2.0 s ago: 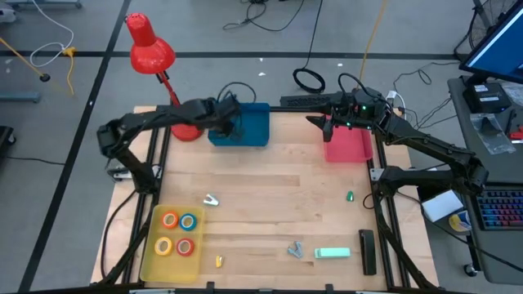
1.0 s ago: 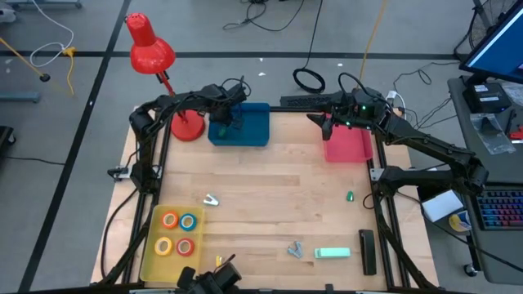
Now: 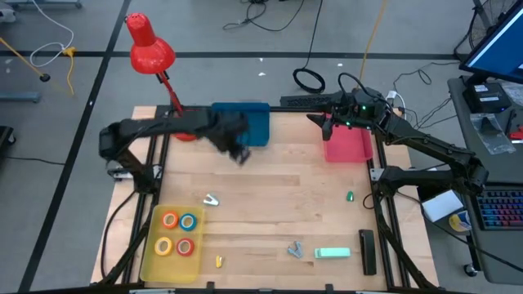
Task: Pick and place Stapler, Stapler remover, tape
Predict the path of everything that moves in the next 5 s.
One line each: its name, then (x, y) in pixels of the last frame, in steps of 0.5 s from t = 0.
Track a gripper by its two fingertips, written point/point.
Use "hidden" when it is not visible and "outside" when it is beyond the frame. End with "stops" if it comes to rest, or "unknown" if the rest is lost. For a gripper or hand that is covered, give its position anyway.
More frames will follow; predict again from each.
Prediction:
robot's left gripper: (234, 149)/(241, 155) (239, 220)/(248, 224) (232, 259)/(242, 261) (216, 260)/(227, 261) (216, 255)/(226, 255) (216, 257)/(226, 257) (217, 267)/(227, 267) (220, 267)/(230, 267) (215, 260)/(225, 260) (219, 250)/(229, 252) (217, 253)/(227, 256)

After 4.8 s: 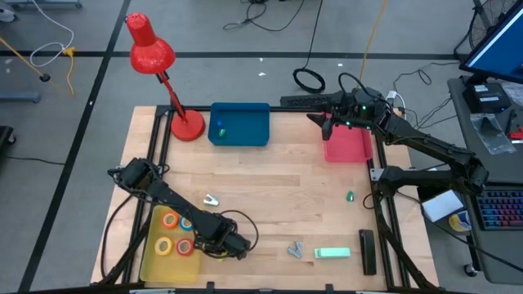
small yellow piece: (222, 256) (222, 256) hidden hidden hidden hidden hidden hidden (230, 131) hidden hidden
robot's left gripper: (218, 252)/(228, 254) (217, 254)/(226, 258) (221, 257)/(225, 258) (226, 247)/(231, 247) (244, 170)/(247, 171) (228, 118)/(232, 119) (227, 123)/(230, 124) (227, 125)/(234, 127) (228, 124)/(236, 125) (238, 124)/(246, 127) (250, 151)/(256, 157)
robot's right gripper: (306, 114)/(311, 106) (306, 114)/(311, 106) (306, 114)/(310, 106) (306, 114)/(310, 106) (306, 114)/(310, 107) (306, 114)/(311, 106) (306, 114)/(311, 106) (306, 114)/(311, 106) (307, 115)/(311, 107) (322, 125)/(325, 117) (329, 150)/(331, 142)

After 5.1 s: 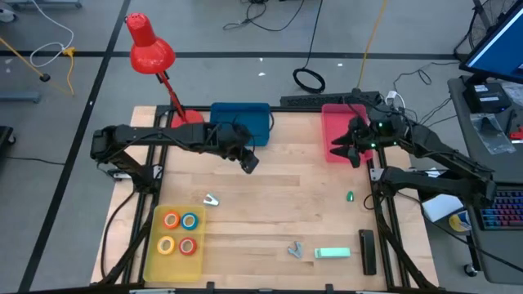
small emerald green piece: (350, 196) (350, 196) (350, 196) (350, 196) (350, 196) (350, 196) (350, 196) (350, 196) (349, 196) (349, 196) (327, 170)
robot's left gripper: (250, 151)/(256, 157) (241, 141)/(247, 149) (221, 146)/(225, 154) (210, 151)/(212, 159) (208, 156)/(210, 164) stops
robot's right gripper: (329, 151)/(332, 144) (339, 158)/(345, 153) (353, 174)/(364, 173) (355, 185)/(366, 185) (357, 191)/(368, 193) (355, 189)/(366, 192) (346, 192)/(356, 194) (348, 192)/(358, 195) (347, 197)/(357, 200) (349, 197)/(356, 199) (338, 196)/(341, 197)

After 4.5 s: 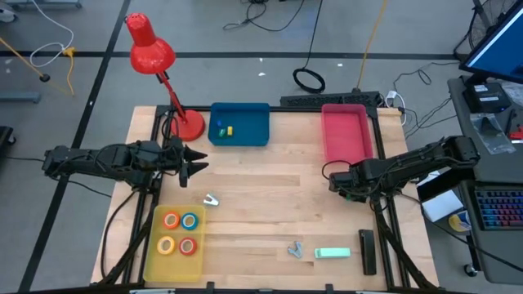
small emerald green piece: (349, 196) (327, 170) (306, 145) (285, 122) (266, 119) (257, 126) (256, 130) (255, 128) (255, 127) (248, 122) (232, 120)
robot's left gripper: (209, 156)/(210, 164) (209, 156)/(210, 164) (209, 150)/(211, 158) (218, 147)/(221, 154) (229, 127)/(233, 132) (249, 118)/(252, 123) (253, 120)/(255, 123) (257, 123)/(259, 126) (258, 125)/(258, 126) (253, 121)/(253, 122) (234, 112)/(236, 112)
robot's right gripper: (349, 197)/(356, 199) (338, 196)/(341, 197) (289, 161)/(291, 163) (283, 123)/(284, 124) (261, 121)/(262, 120) (255, 134)/(256, 133) (254, 136)/(255, 134) (254, 133)/(254, 132) (253, 133)/(253, 132) (257, 139)/(259, 135) (262, 136)/(265, 131)

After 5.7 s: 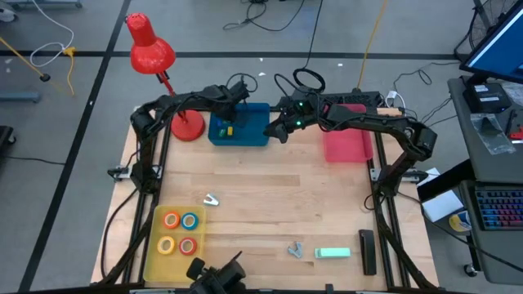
robot's left gripper: (227, 117)/(230, 118) (226, 119)/(232, 122) (229, 111)/(236, 115) (225, 129)/(231, 134) (219, 143)/(223, 149) stops
robot's right gripper: (263, 133)/(266, 128) (263, 133)/(266, 128) (264, 135)/(266, 129) (278, 144)/(280, 138) (307, 170)/(309, 165) (317, 188)/(319, 187) (323, 199)/(327, 198) (331, 200)/(339, 199) (339, 215)/(350, 216) (358, 239)/(371, 241) (366, 240)/(380, 241)

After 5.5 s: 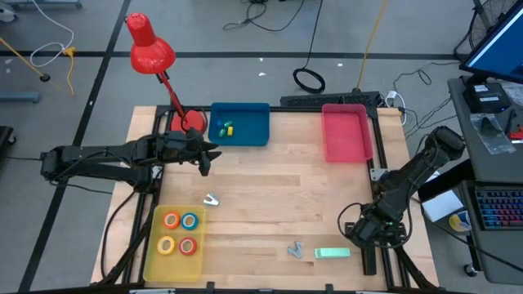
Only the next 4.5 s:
robot's right gripper: (368, 243)/(382, 244) (363, 246)/(376, 246) (358, 250)/(370, 251) (357, 252)/(369, 252) (357, 252)/(368, 251) (359, 254)/(369, 253) (359, 257)/(370, 256) (366, 260)/(373, 258) (364, 257)/(371, 256) (364, 250)/(372, 249)

